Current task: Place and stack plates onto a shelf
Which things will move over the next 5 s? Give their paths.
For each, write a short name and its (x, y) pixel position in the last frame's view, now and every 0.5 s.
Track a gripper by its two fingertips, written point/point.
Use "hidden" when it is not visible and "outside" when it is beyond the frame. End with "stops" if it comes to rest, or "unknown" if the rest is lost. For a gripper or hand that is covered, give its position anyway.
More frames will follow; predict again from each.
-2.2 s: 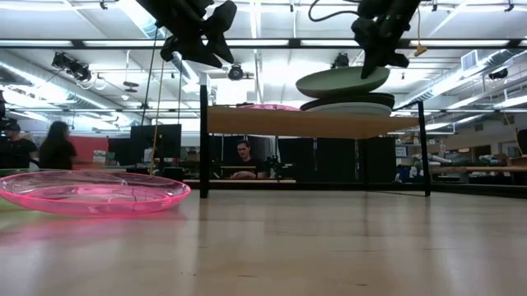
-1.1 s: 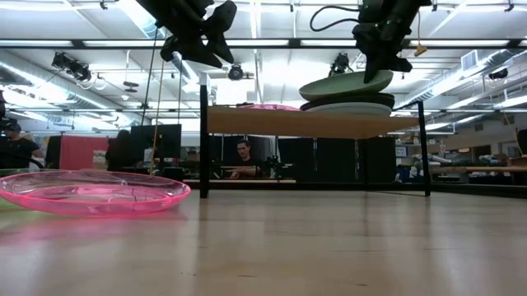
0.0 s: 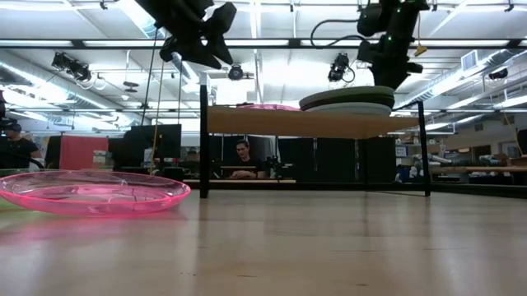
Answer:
pink transparent plate: (93, 192) (93, 192) (93, 192) (93, 192) (93, 192) (93, 192) (94, 193) (98, 193) (105, 192) (101, 183) (100, 158)
robot's left gripper: (223, 70)/(234, 66) (217, 71)/(226, 63) (179, 84)/(183, 72) (165, 97)/(168, 86) (156, 126)/(156, 118) (150, 169)/(148, 168) (146, 186)/(144, 188) (144, 187)/(143, 188) (144, 188)/(144, 188) (142, 181)/(141, 181) (144, 147)/(144, 147)

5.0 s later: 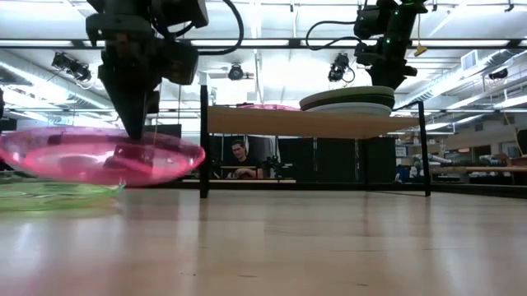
pink transparent plate: (100, 156) (151, 81) (220, 10) (258, 16) (263, 46) (264, 78) (259, 102) (259, 107) stops
robot's left gripper: (145, 145)/(145, 145) (176, 108)/(176, 108) (231, 36)/(231, 36) (248, 34)/(248, 34) (237, 62)/(237, 62) (240, 80)/(240, 80) (239, 106)/(240, 106) (235, 108)/(236, 107) (234, 109)/(236, 108) (235, 108)/(237, 107) (240, 105)/(242, 104)
robot's right gripper: (375, 101)/(381, 102) (375, 101)/(381, 102) (375, 101)/(381, 102) (375, 101)/(381, 102) (375, 101)/(381, 102) (374, 101)/(381, 102) (374, 101)/(381, 102) (374, 101)/(381, 102) (374, 101)/(381, 102) (367, 82)/(372, 84) (362, 27)/(365, 34)

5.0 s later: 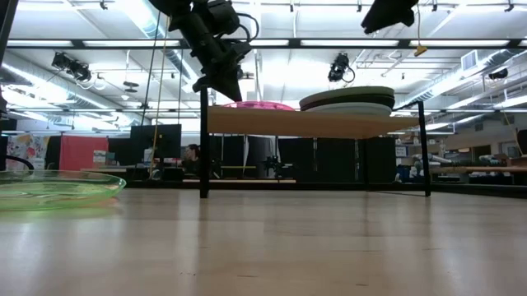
green transparent plate: (44, 190) (44, 190) (44, 190) (44, 190) (44, 190) (44, 190) (44, 190) (47, 190) (50, 190) (54, 190) (86, 175)
robot's left gripper: (240, 105)/(242, 104) (242, 103)/(244, 102) (240, 78)/(241, 77) (203, 53)/(203, 52) (107, 83)/(108, 81) (60, 137)/(65, 133) (59, 164)/(69, 159) (67, 184)/(77, 178) (65, 184)/(72, 180) (67, 182)/(69, 181) (71, 179)/(71, 179)
robot's right gripper: (363, 29)/(366, 35) (354, 28)/(352, 38) (347, 37)/(343, 48) stops

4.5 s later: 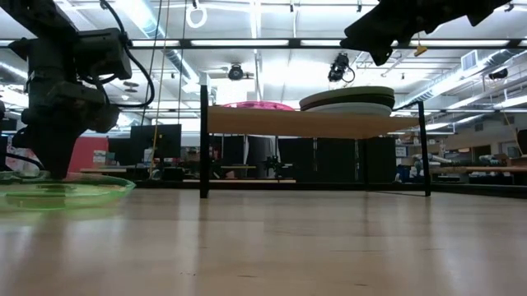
green transparent plate: (54, 190) (86, 175) (160, 106) (221, 38) (238, 27) (230, 27) (228, 30) (227, 31) (228, 32) (228, 32) (232, 35)
robot's left gripper: (67, 182)/(69, 181) (71, 179)/(71, 179) (151, 137)/(151, 137) (207, 74)/(207, 74) (211, 50)/(211, 50) (200, 46)/(200, 46) (198, 47)/(198, 47) (198, 48)/(198, 48) (198, 50)/(198, 50) (198, 50)/(198, 50) (195, 52)/(201, 46)
robot's right gripper: (346, 35)/(341, 46) (346, 35)/(341, 46) (345, 35)/(342, 47) (339, 29)/(337, 41) (329, 17)/(330, 28) (300, 2)/(304, 11) (264, 16)/(270, 23) (254, 22)/(261, 27) (258, 24)/(260, 26) (259, 25)/(259, 25) (261, 27)/(261, 27)

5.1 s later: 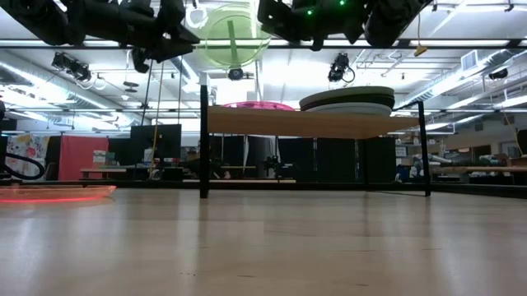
green transparent plate: (233, 36) (249, 41) (266, 46) (261, 65) (256, 82) (260, 87) (260, 89) (264, 96) (260, 104) stops
robot's right gripper: (264, 29)/(264, 29) (283, 26)/(283, 26) (295, 40)/(295, 40) (277, 54)/(277, 54) (271, 79)/(271, 80) (273, 82)/(274, 83) (273, 83)/(274, 84) (273, 82)/(274, 85) (272, 80)/(275, 87) stops

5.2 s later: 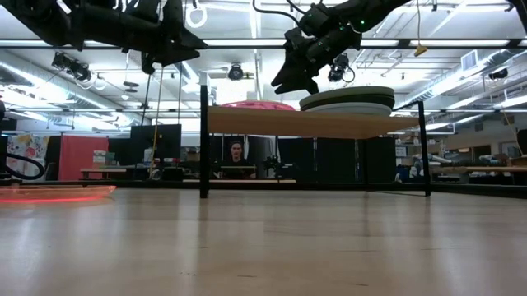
robot's left gripper: (202, 58)/(209, 50) (207, 65)/(212, 59) (167, 87)/(172, 83) (142, 107)/(146, 104) (142, 135)/(143, 132) (139, 152)/(139, 149) (123, 162)/(123, 159) (104, 183)/(102, 181) (109, 186)/(107, 185) (104, 185)/(104, 185) (103, 185)/(102, 185)

